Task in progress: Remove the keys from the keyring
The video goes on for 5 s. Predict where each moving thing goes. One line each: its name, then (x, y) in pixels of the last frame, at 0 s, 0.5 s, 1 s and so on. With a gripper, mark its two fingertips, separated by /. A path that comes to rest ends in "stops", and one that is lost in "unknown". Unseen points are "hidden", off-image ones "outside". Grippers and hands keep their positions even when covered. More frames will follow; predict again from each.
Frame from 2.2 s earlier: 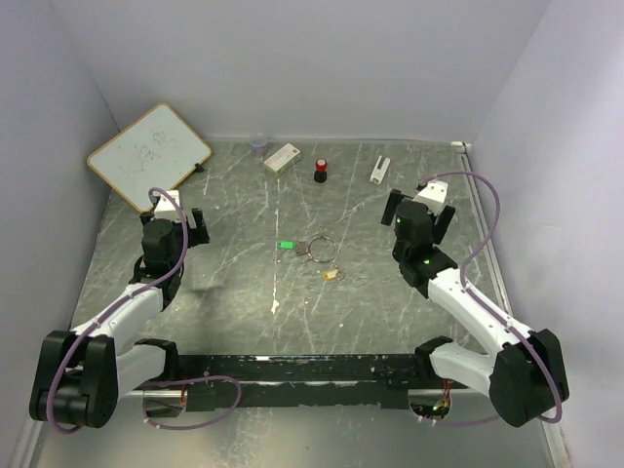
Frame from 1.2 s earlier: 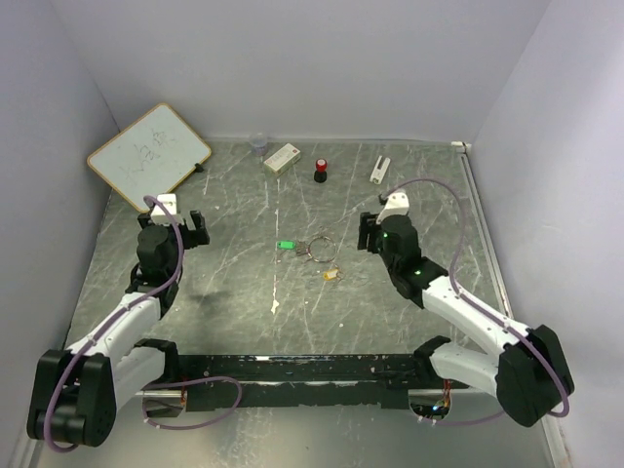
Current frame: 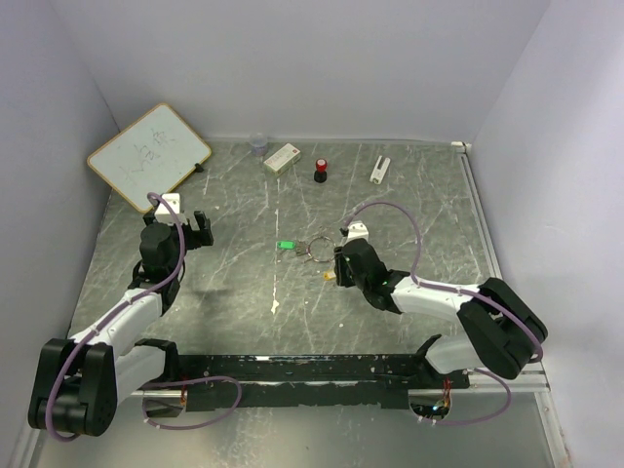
keyring with keys and green and yellow tags: (314, 253) (314, 253) (314, 253) (314, 252) (318, 253) (330, 261) (329, 262) (327, 263) (326, 266) (324, 271) (321, 271)
robot's left gripper: (177, 221)/(208, 221) (178, 221)/(208, 221) (178, 221)/(208, 221) (178, 221)/(208, 221) (188, 213)/(216, 216) (240, 222)/(261, 233) (280, 238)/(296, 256) (296, 225)/(313, 248) (302, 225)/(318, 249) (309, 225)/(324, 251) (316, 236)/(327, 262)
robot's right gripper: (335, 269)/(342, 267) (338, 267)/(346, 265) (336, 267)/(344, 265) (337, 267)/(338, 266) (335, 242)/(336, 242) (334, 234)/(335, 233) (330, 228)/(331, 228) (328, 234)/(329, 233) (326, 237)/(327, 236) (321, 239)/(322, 239) (319, 239)/(320, 238)

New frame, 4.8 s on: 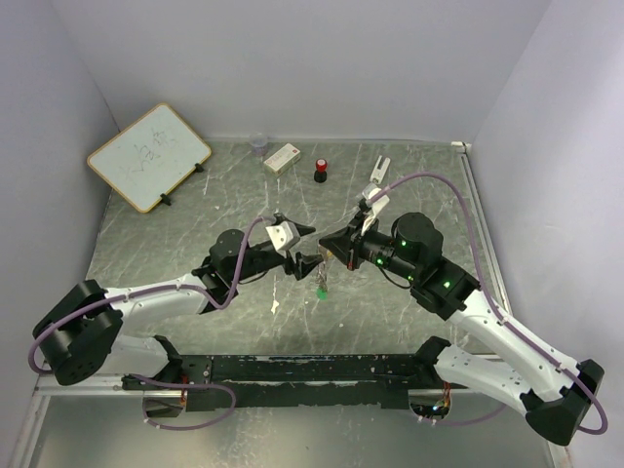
keyring with keys and green and yellow tags: (323, 275) (316, 264) (309, 254) hidden (312, 269) (311, 271) (310, 266) (311, 268) hidden hidden hidden
robot's left gripper: (316, 231)/(328, 256) (319, 252)/(320, 254) (310, 244)/(310, 244) (296, 231)/(296, 231) (307, 241)/(307, 241) (310, 242)/(310, 242) (309, 239)/(309, 239) (310, 241)/(310, 241) stops
robot's right gripper: (319, 240)/(320, 239) (319, 239)/(319, 238) (323, 235)/(323, 234) (327, 239)/(331, 237) (322, 257)/(332, 250) (318, 262)/(328, 252) (314, 260)/(324, 250) (311, 263)/(320, 253) (307, 261)/(317, 251) (305, 261)/(314, 252) (306, 258)/(309, 255)

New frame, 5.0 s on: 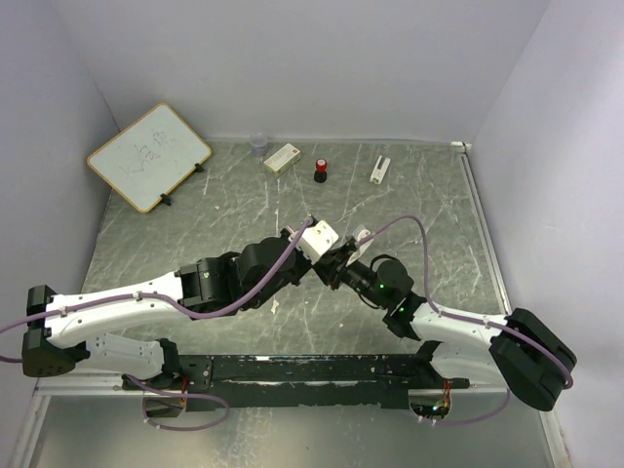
keyring with keys and green and yellow tags: hidden (302, 251) (313, 250) (308, 281) (313, 276) (315, 275) (312, 276) (309, 276) stops
robot's left gripper: (312, 244)/(312, 244) (294, 235)/(294, 235) (259, 231)/(273, 238) (270, 235)/(283, 242) (272, 245)/(290, 259) (295, 254)/(311, 272) (296, 247)/(315, 266) (300, 246)/(317, 263) (302, 244)/(318, 258) (298, 240)/(314, 252) (300, 241)/(314, 251)
robot's right gripper: (306, 258)/(309, 255) (308, 247)/(309, 246) (330, 233)/(331, 232) (314, 258)/(315, 257) (322, 251)/(323, 250) (323, 249)/(324, 248) (320, 246)/(321, 245) (316, 246)/(318, 245) (312, 247)/(314, 246) (310, 250)/(311, 249) (308, 251)/(310, 250)

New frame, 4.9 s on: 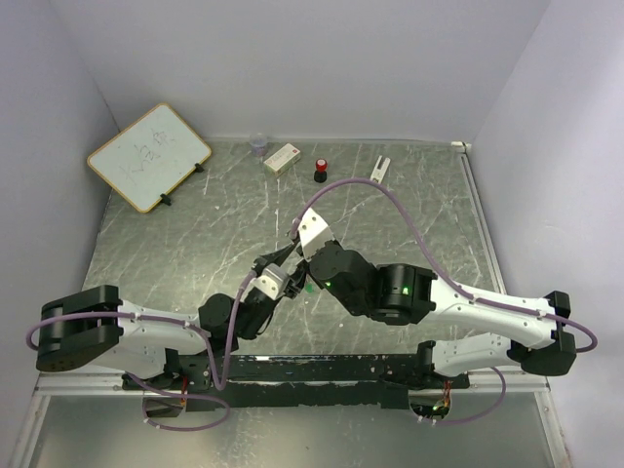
keyring with keys and green and yellow tags: (308, 280) (303, 280) (298, 278) (294, 277) (304, 283) (300, 278) (298, 280) (294, 276) (294, 277) hidden hidden
robot's left gripper: (300, 241)/(314, 251) (303, 244)/(312, 251) (304, 248)/(305, 249) (300, 249)/(300, 250) (300, 249)/(309, 257) (303, 251)/(312, 258) (299, 250)/(310, 259) (304, 254)/(317, 269) (288, 249)/(305, 267) (292, 259)/(306, 279) (292, 262)/(305, 283)
robot's right gripper: (308, 251)/(310, 249) (307, 251)/(308, 250) (306, 254)/(307, 253) (309, 254)/(310, 252) (309, 254)/(310, 253) (310, 255)/(311, 254) (307, 256)/(309, 255) (304, 258)/(305, 256) (309, 258)/(310, 257) (316, 260)/(317, 258) (311, 270)/(312, 269)

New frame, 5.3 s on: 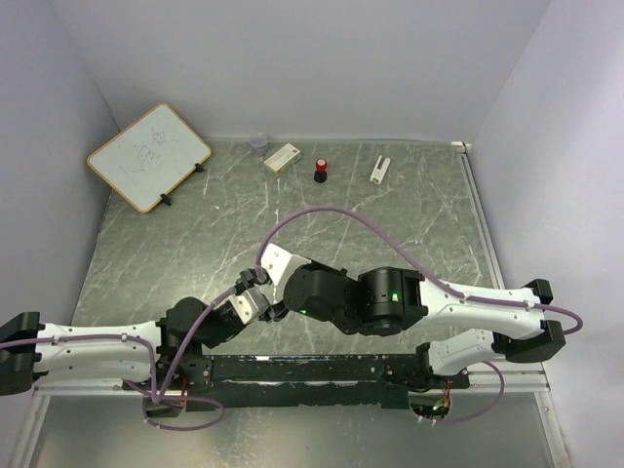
robot's left gripper: (295, 265)/(308, 285) (296, 267)/(307, 284) (299, 269)/(308, 282) (296, 265)/(305, 277) (299, 268)/(305, 277) (300, 270)/(304, 275) (298, 268)/(304, 276) (300, 271)/(302, 274) (300, 272)/(301, 273) (304, 275)/(305, 275) (299, 277)/(300, 278)

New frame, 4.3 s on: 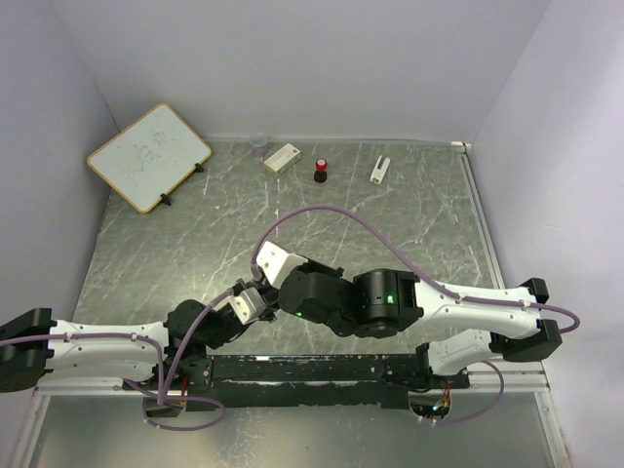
robot's left gripper: (302, 274)/(303, 275) (302, 277)/(302, 278) (304, 282)/(304, 283) (306, 282)/(309, 288) (302, 273)/(310, 288) (295, 266)/(305, 280) stops

